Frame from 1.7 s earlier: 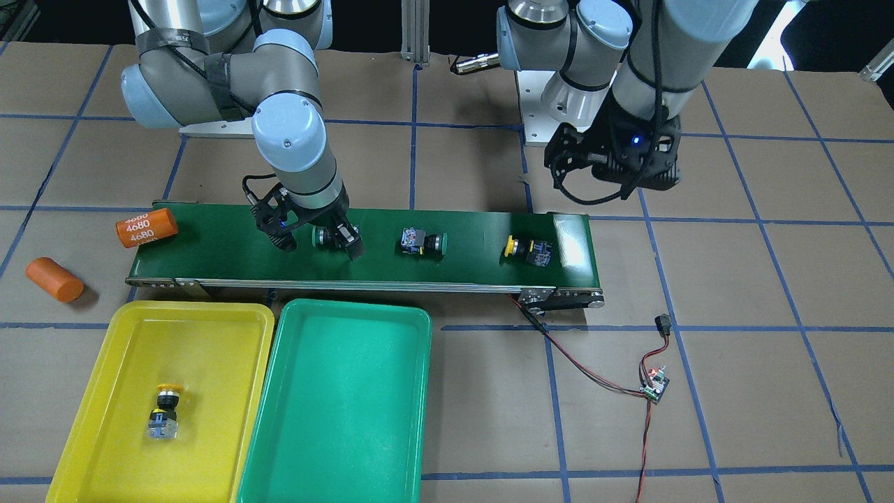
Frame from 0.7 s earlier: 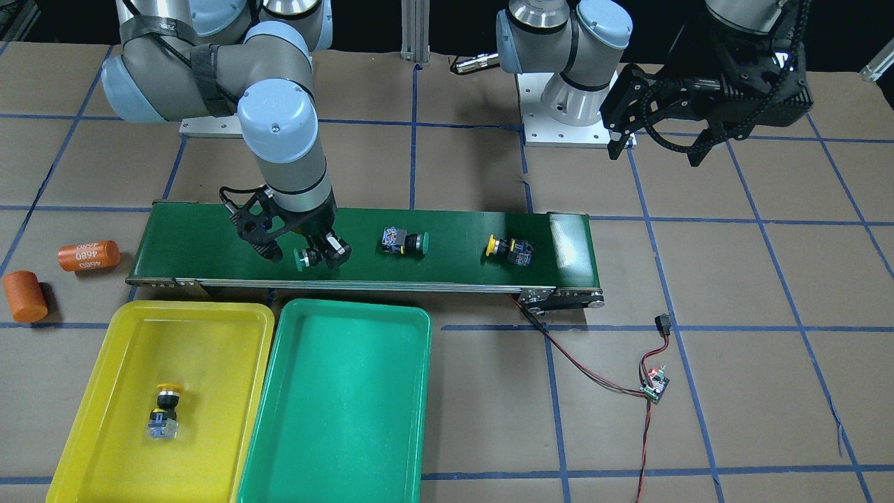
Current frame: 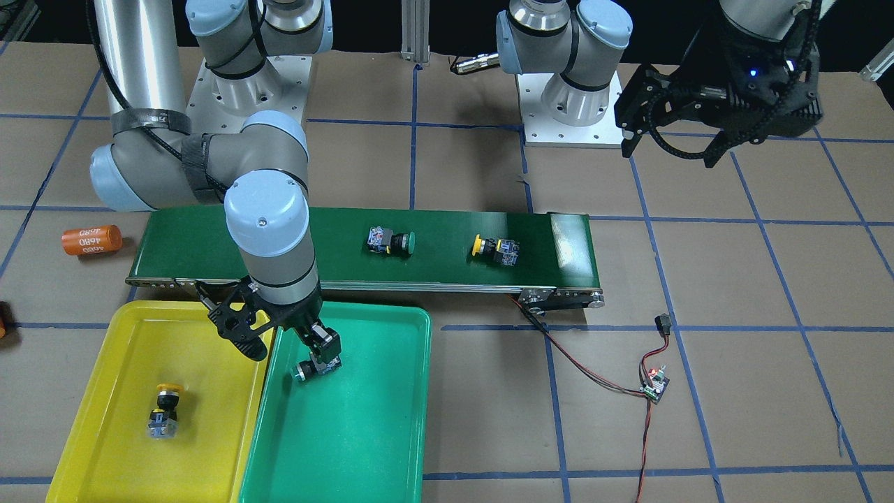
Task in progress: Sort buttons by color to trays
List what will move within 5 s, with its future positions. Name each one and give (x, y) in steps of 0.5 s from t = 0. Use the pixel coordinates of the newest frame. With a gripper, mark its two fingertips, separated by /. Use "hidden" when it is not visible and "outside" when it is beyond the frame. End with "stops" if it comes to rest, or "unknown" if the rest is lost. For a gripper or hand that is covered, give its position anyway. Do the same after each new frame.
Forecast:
green push button: (391, 242) (381, 242) (371, 242) (361, 242) (351, 242) (342, 242) (336, 243) (331, 245) (326, 247) (322, 265) (320, 289)
yellow push button: (496, 250) (486, 250) (476, 249) (466, 249) (455, 249) (445, 249) (436, 248) (428, 248) (419, 247) (410, 247) (400, 247)
robot's left gripper: (701, 162)/(626, 152) (718, 184)/(641, 175) (719, 187)/(642, 178) (715, 186)/(638, 177) (684, 176)/(611, 165) (655, 161)/(586, 149) (653, 153)/(586, 142) (650, 146)/(584, 140) stops
robot's right gripper: (320, 353)/(292, 325) (308, 301)/(270, 263) (306, 239)/(275, 198) (319, 236)/(293, 194) (330, 249)/(306, 207) (332, 253)/(308, 212) (333, 252)/(310, 211) (330, 250)/(312, 218) (327, 252)/(315, 231) (328, 261)/(314, 241) (328, 293)/(313, 276)

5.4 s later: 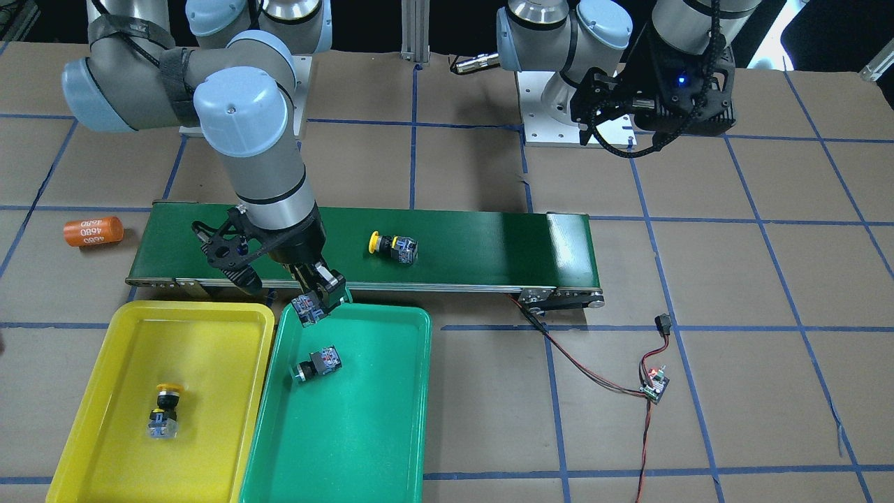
green push button: (319, 303) (329, 313) (339, 322) stops
yellow push button: (393, 247) (384, 247) (375, 247) (366, 247) (357, 247) (348, 247) (339, 248) (332, 254) (327, 261) (279, 286) (234, 338)
robot's right gripper: (329, 306)/(311, 290) (331, 316)/(302, 293) (353, 290)/(315, 258) (359, 268)/(331, 231) (357, 267)/(336, 226) (355, 262)/(335, 220) (353, 266)/(333, 224) (339, 262)/(327, 243) (333, 265)/(323, 250) (288, 288)/(275, 274) (211, 345)/(191, 335)

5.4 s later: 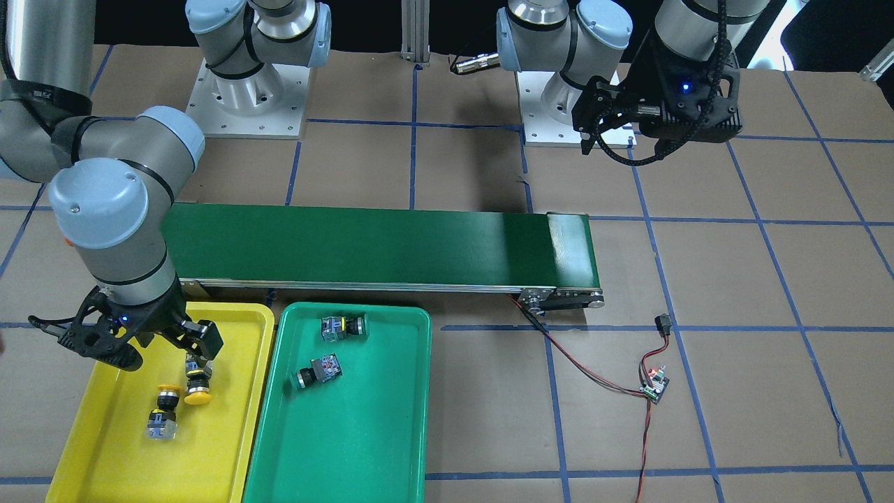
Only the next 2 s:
robot's right gripper: (200, 358)/(153, 341) (198, 284)/(138, 264) (211, 176)/(144, 160) (255, 162)/(189, 151) (272, 155)/(206, 152)

